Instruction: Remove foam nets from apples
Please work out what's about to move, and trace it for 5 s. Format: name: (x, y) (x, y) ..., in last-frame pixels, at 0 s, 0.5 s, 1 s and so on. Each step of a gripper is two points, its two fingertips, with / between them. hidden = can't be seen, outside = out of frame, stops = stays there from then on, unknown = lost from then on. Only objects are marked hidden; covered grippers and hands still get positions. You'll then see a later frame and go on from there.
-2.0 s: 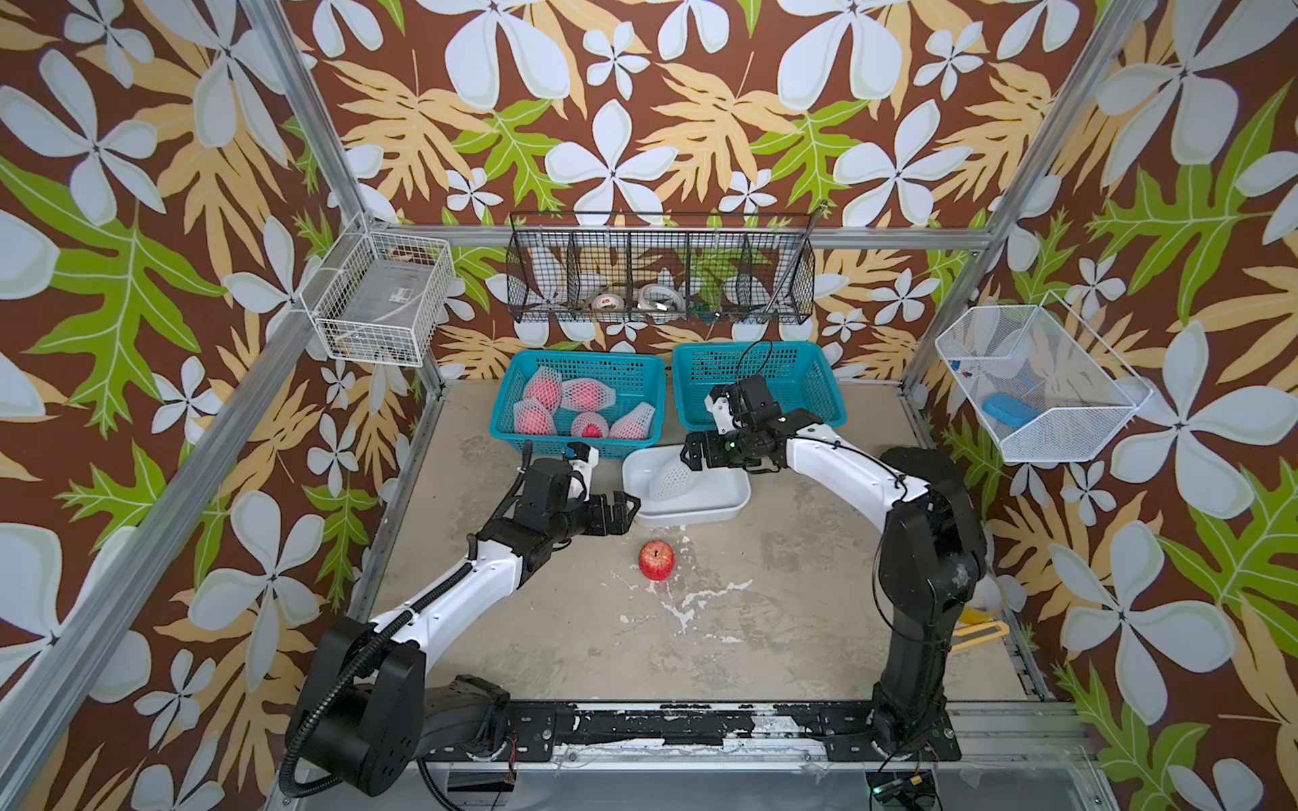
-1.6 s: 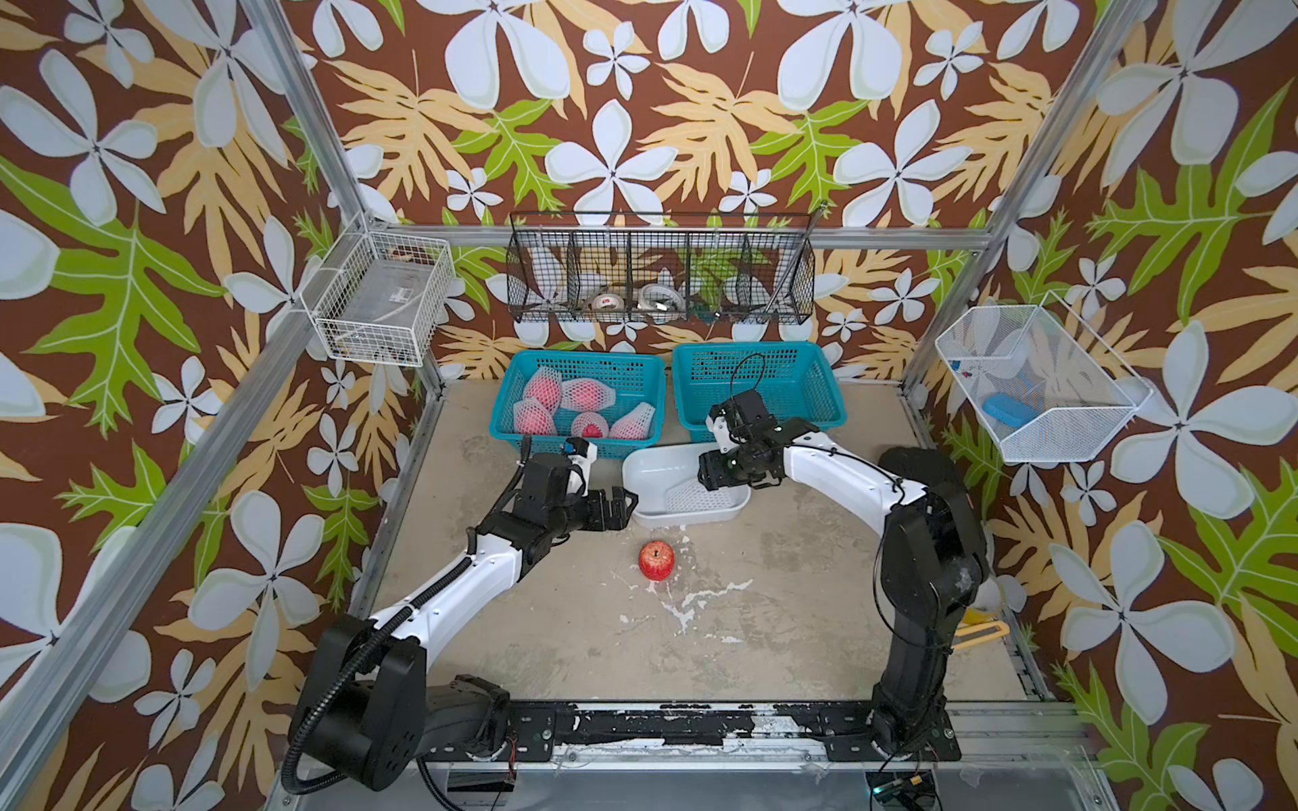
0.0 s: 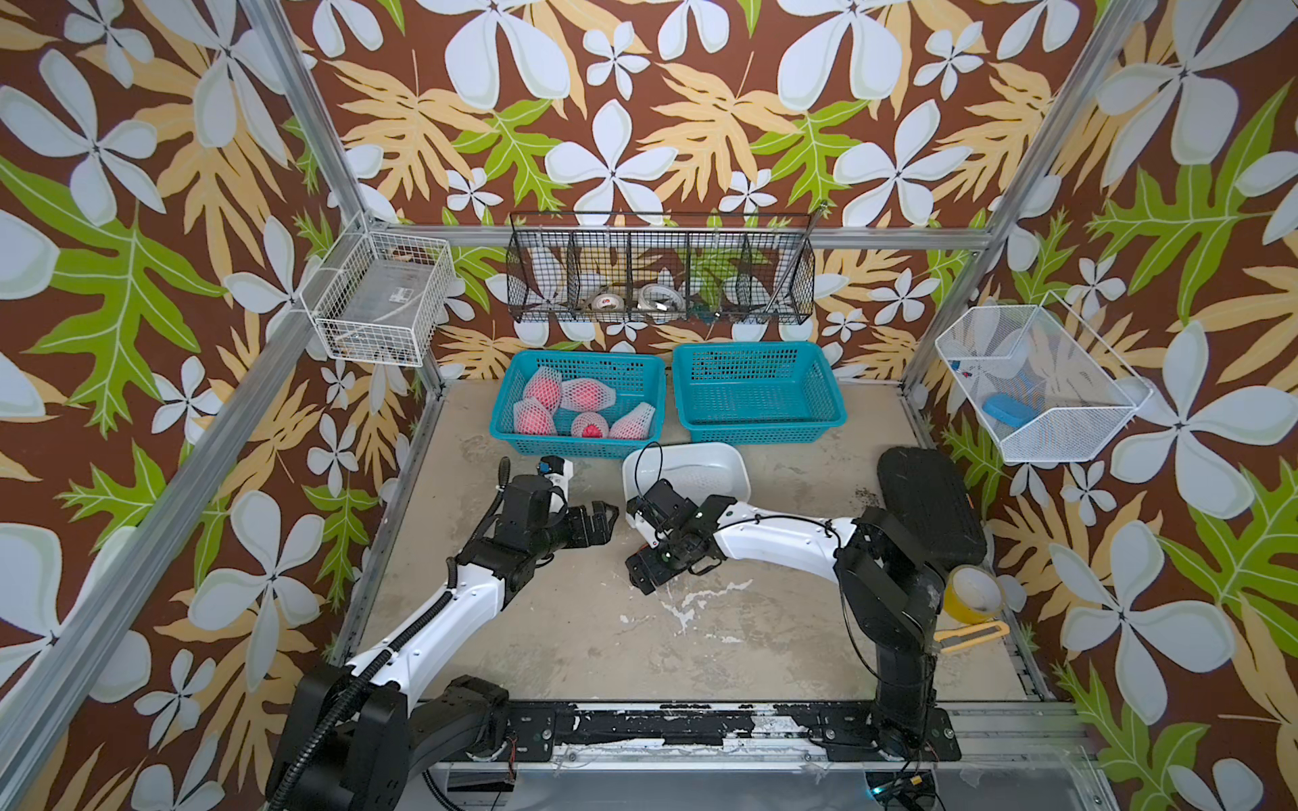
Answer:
red apple: hidden hidden hidden hidden (740, 405) (718, 400) (705, 400) stops
robot's left gripper: (574, 515)/(617, 511) (575, 512)/(618, 508) (585, 479)/(628, 475) (596, 406)/(639, 401) (606, 396)/(649, 401) (611, 399)/(650, 412) (583, 400)/(625, 409) (578, 418)/(619, 422) (568, 406)/(612, 409) (565, 423)/(607, 425) (576, 434)/(608, 434)
robot's right gripper: (634, 582)/(669, 559) (639, 573)/(659, 559) (679, 411)/(700, 407) (749, 394)/(769, 396) (734, 390)/(770, 394) (748, 363)/(792, 370) (744, 363)/(787, 368) (712, 393)/(754, 395) stops

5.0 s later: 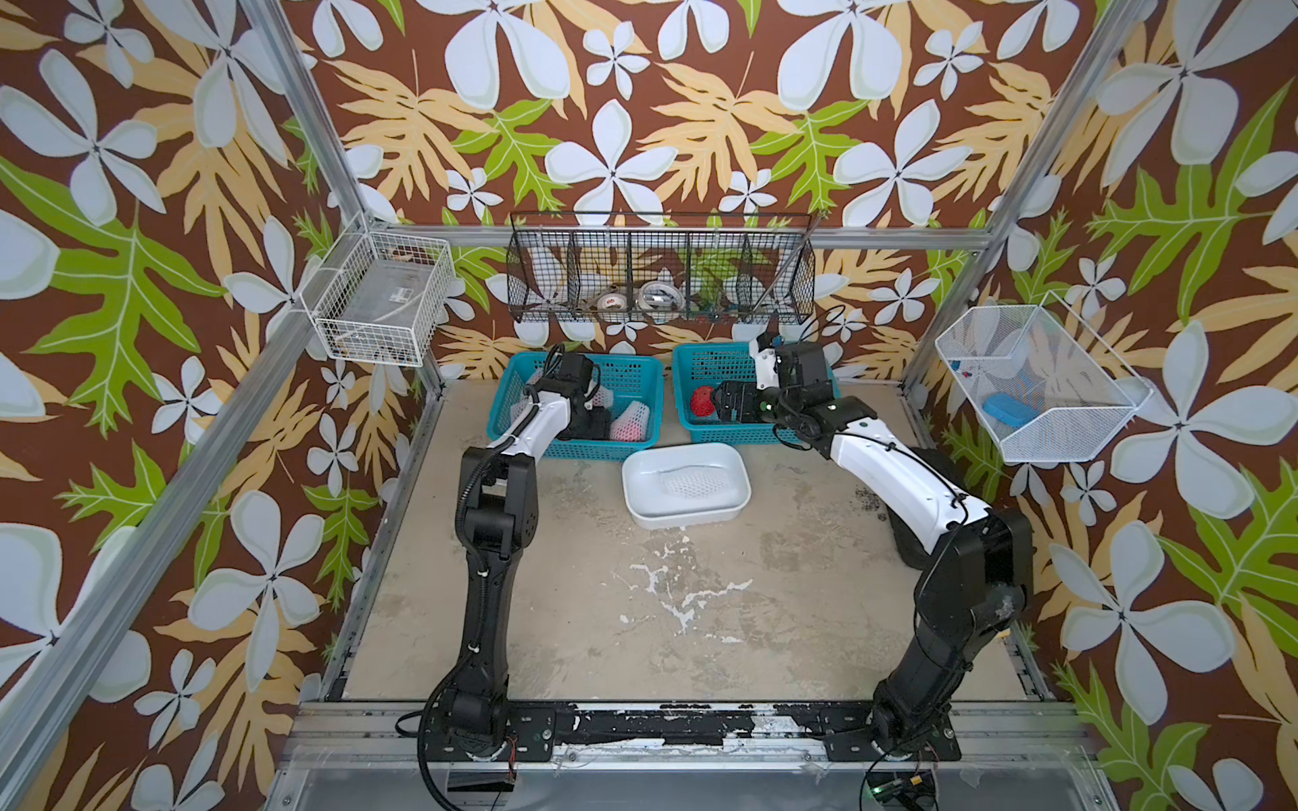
pinkish red apple: hidden hidden (637, 452) (677, 560) (684, 578) (684, 568) (687, 574) (686, 577) (683, 576) (678, 571) (673, 568)
white foam net: hidden hidden (637, 452) (677, 560) (684, 578) (684, 568) (687, 574) (686, 577) (683, 576) (678, 572) (673, 572)
robot's left gripper: (576, 433)/(607, 433) (573, 398)/(606, 398) (603, 444)/(640, 447) (660, 557)/(692, 580) (663, 569)/(695, 594) (660, 544)/(702, 575) (591, 510)/(637, 515) (598, 542)/(640, 543) stops
robot's right gripper: (711, 396)/(753, 397) (711, 389)/(754, 390) (722, 416)/(762, 420) (747, 482)/(791, 483) (731, 508)/(773, 505) (728, 507)/(769, 504) (681, 581)/(714, 553) (686, 622)/(724, 594) (682, 609)/(708, 595) (687, 595)/(704, 586) (687, 573)/(688, 572)

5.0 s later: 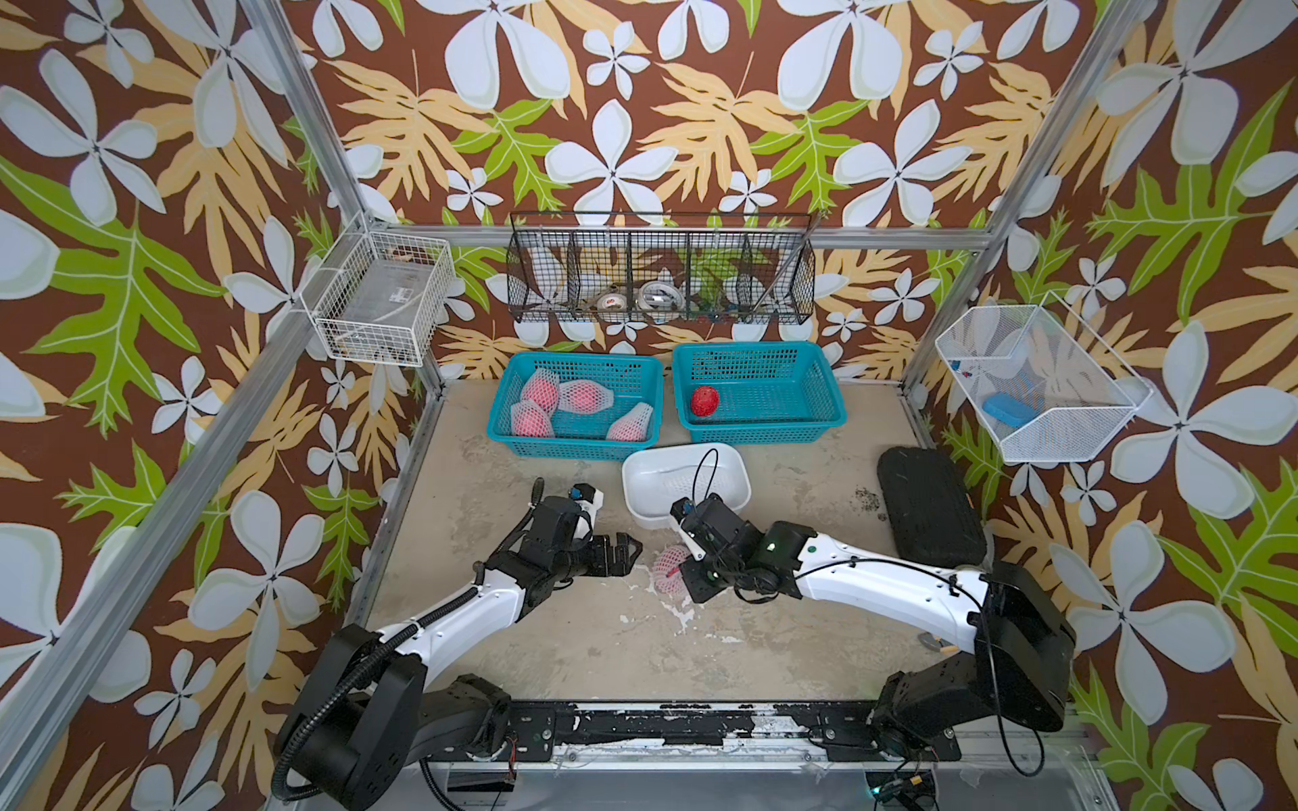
pinkish red apple: (673, 568) (672, 539) (668, 553) (670, 559) (661, 555) (641, 543) stops
white foam net: (673, 572) (675, 539) (672, 553) (674, 559) (667, 547) (655, 495) (669, 446) (669, 470) stops
robot's left gripper: (599, 547)/(641, 547) (594, 535)/(637, 537) (591, 537)/(634, 538) (592, 540)/(635, 541) (595, 533)/(638, 534) (595, 531)/(639, 532) (597, 518)/(640, 520) (598, 524)/(642, 526) (598, 525)/(642, 528) (599, 526)/(642, 529) (576, 508)/(619, 504)
robot's right gripper: (687, 573)/(689, 572) (691, 553)/(692, 552) (685, 552)/(686, 551) (687, 556)/(689, 555) (680, 545)/(681, 544) (676, 493)/(677, 492) (680, 450)/(682, 450) (677, 475)/(679, 475) (702, 457)/(717, 457) (716, 463)/(732, 460) (669, 524)/(696, 507)

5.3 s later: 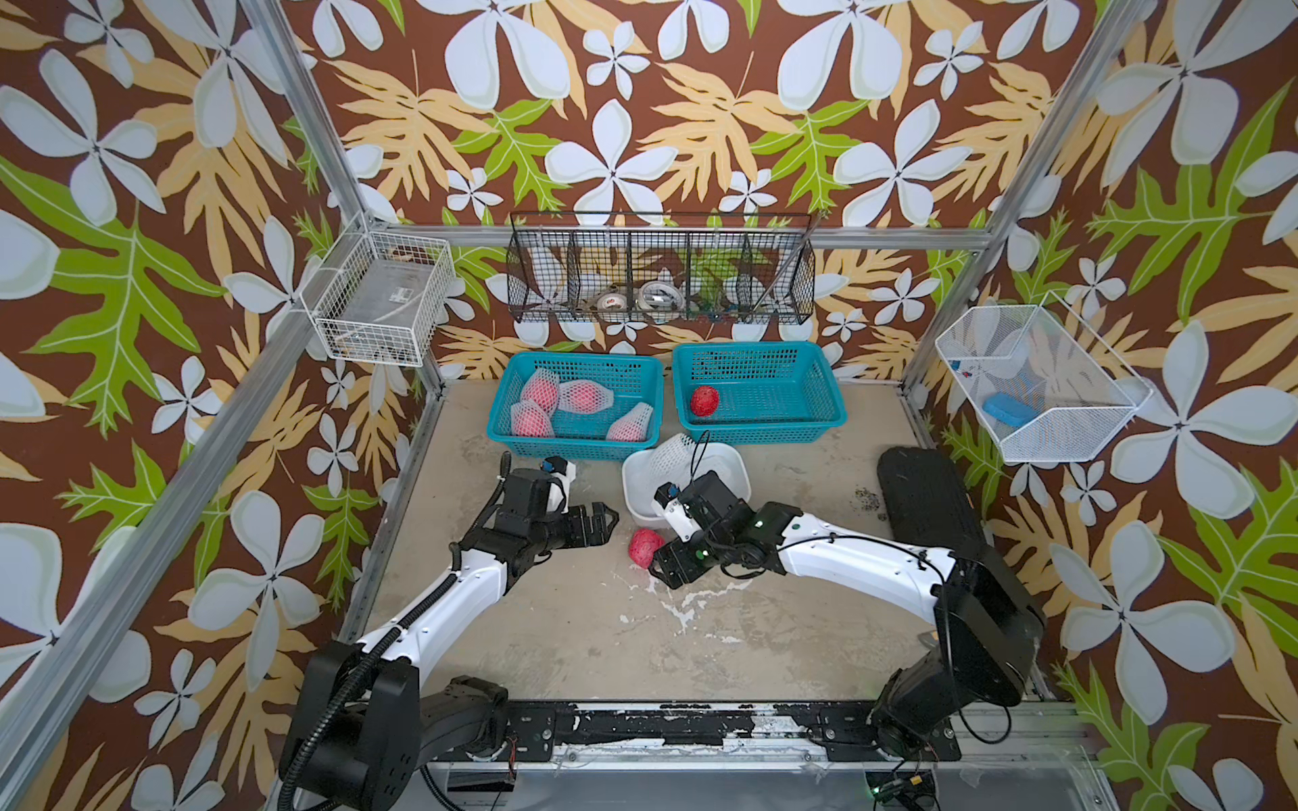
pinkish red apple: (647, 547) hidden hidden hidden (661, 428) hidden hidden (750, 415) hidden hidden (750, 414)
robot's left gripper: (576, 521)/(617, 517) (577, 528)/(619, 525) (578, 530)/(619, 527) (577, 530)/(619, 527) (595, 453)/(636, 454) (623, 422)/(665, 427) (591, 404)/(632, 402) (572, 393)/(614, 393) (573, 392)/(615, 392) (598, 394)/(633, 408) (606, 407)/(637, 424)
robot's right gripper: (650, 572)/(681, 551) (629, 569)/(664, 547) (622, 571)/(658, 548) (628, 561)/(650, 546) (669, 403)/(694, 399) (732, 389)/(756, 392) (733, 407)/(763, 414) (732, 387)/(773, 396) (728, 383)/(770, 389) (735, 409)/(777, 414) (724, 425)/(764, 429)

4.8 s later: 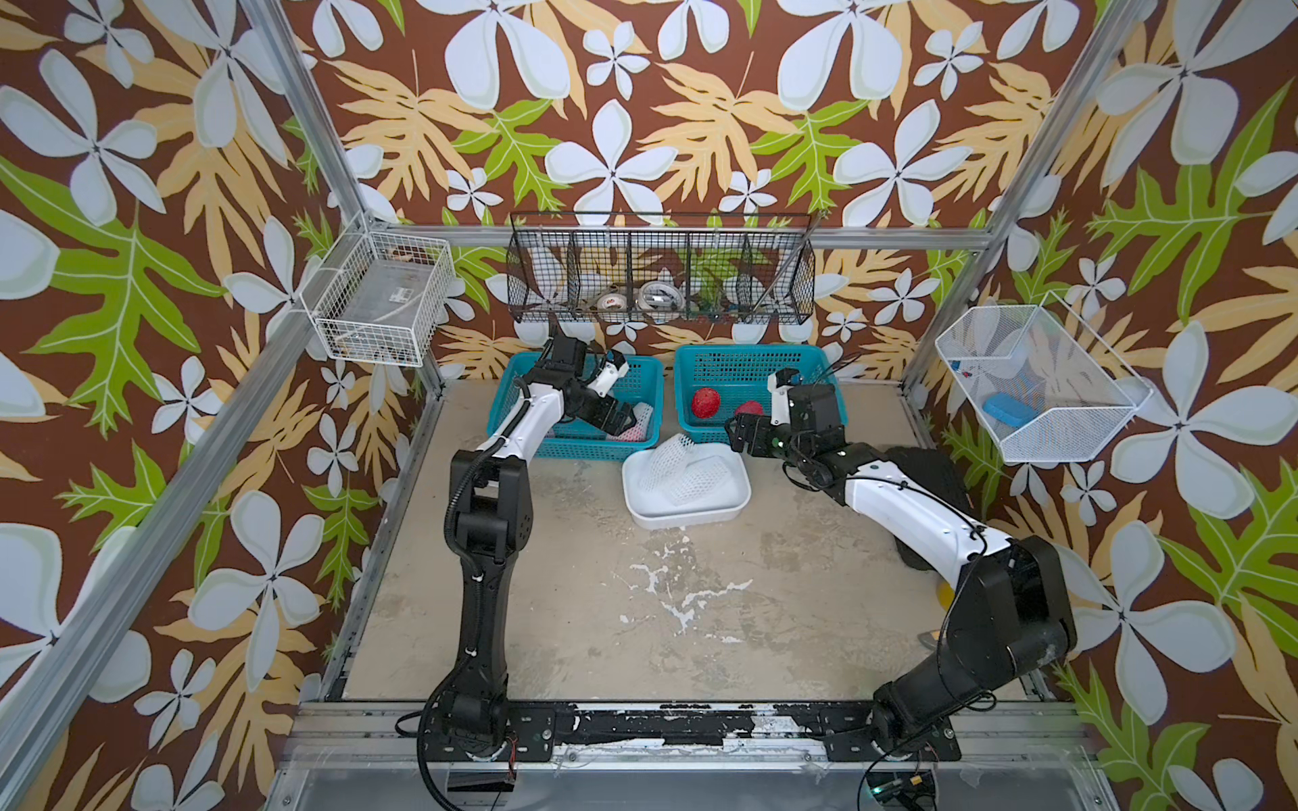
pinkish red apple: (629, 428) (629, 428) (629, 428) (629, 428) (623, 432) (613, 412) (635, 438) (673, 523) (697, 580) (696, 582) (690, 590)
white foam net: (631, 424) (631, 424) (631, 424) (631, 426) (627, 430) (618, 405) (640, 431) (677, 517) (701, 575) (698, 577) (690, 584)
robot's left gripper: (605, 405)/(637, 422) (608, 410)/(638, 429) (613, 413)/(642, 431) (616, 417)/(645, 436) (611, 432)/(635, 448) (607, 411)/(629, 426) (629, 400)/(658, 419) (692, 558)/(713, 596) (701, 566)/(721, 603) (699, 557)/(723, 600) (681, 543)/(712, 590)
robot's right gripper: (727, 424)/(767, 428) (723, 424)/(763, 429) (720, 425)/(759, 430) (718, 420)/(756, 425) (716, 415)/(755, 420) (717, 412)/(756, 417) (729, 411)/(767, 417) (755, 468)/(796, 471) (750, 485)/(791, 486) (749, 490)/(789, 491) (715, 519)/(753, 508)

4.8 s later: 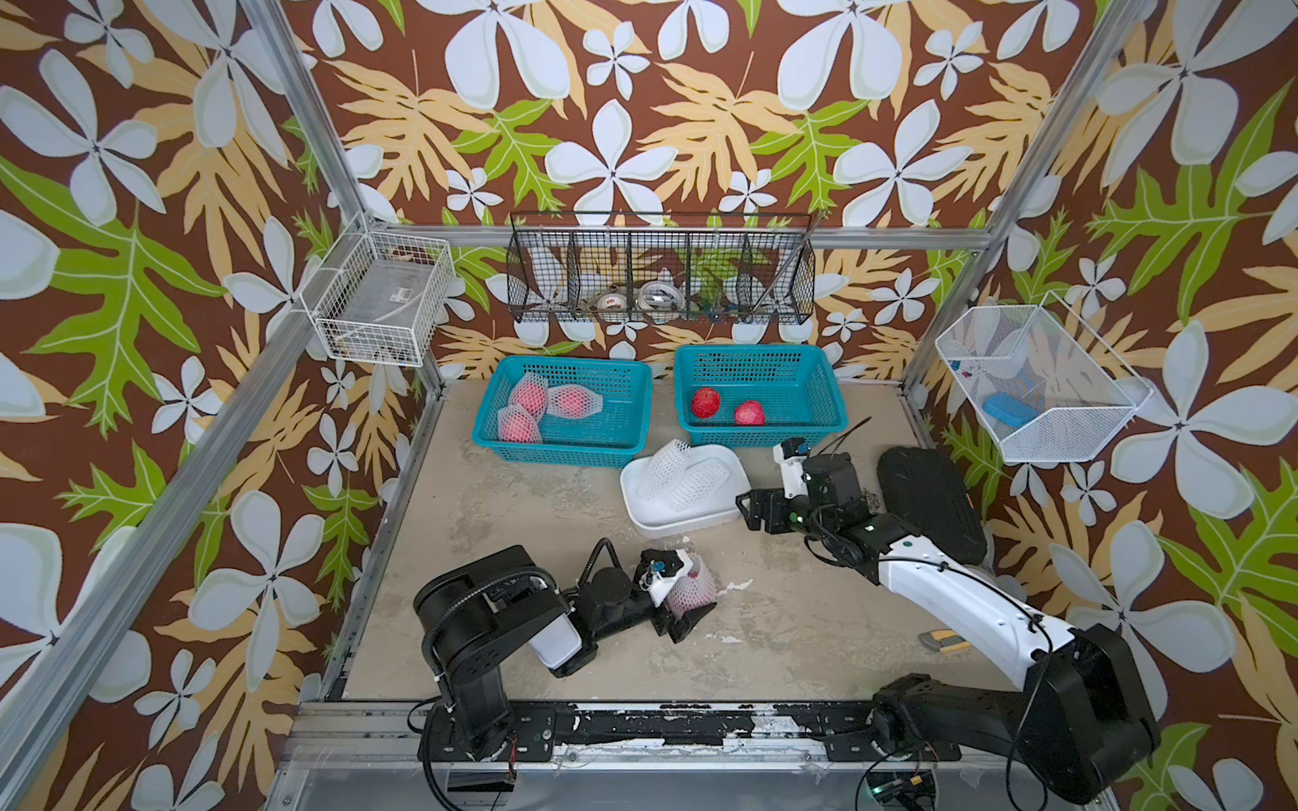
pinkish red apple: (689, 588) (691, 592) (689, 593) (688, 589) (686, 583) (684, 579) (679, 572) (677, 564) stops
white foam net: (689, 582) (691, 586) (689, 587) (688, 583) (686, 576) (684, 571) (678, 560) (659, 509) (641, 424) (653, 481) (655, 485)
robot's left gripper: (685, 558)/(714, 604) (641, 492)/(686, 535) (586, 510)/(633, 515) (591, 524)/(637, 530) (597, 518)/(643, 524) (594, 518)/(641, 525) (594, 521)/(640, 528) (583, 512)/(631, 515) (586, 513)/(633, 514) stops
robot's right gripper: (736, 501)/(776, 498) (691, 524)/(727, 506) (679, 577)/(715, 546) (682, 574)/(696, 561) (674, 549)/(675, 547) (674, 549)/(676, 548) (670, 535)/(672, 534) (667, 487)/(669, 486) (648, 411)/(650, 410) (681, 459)/(683, 459) (694, 484)/(696, 483)

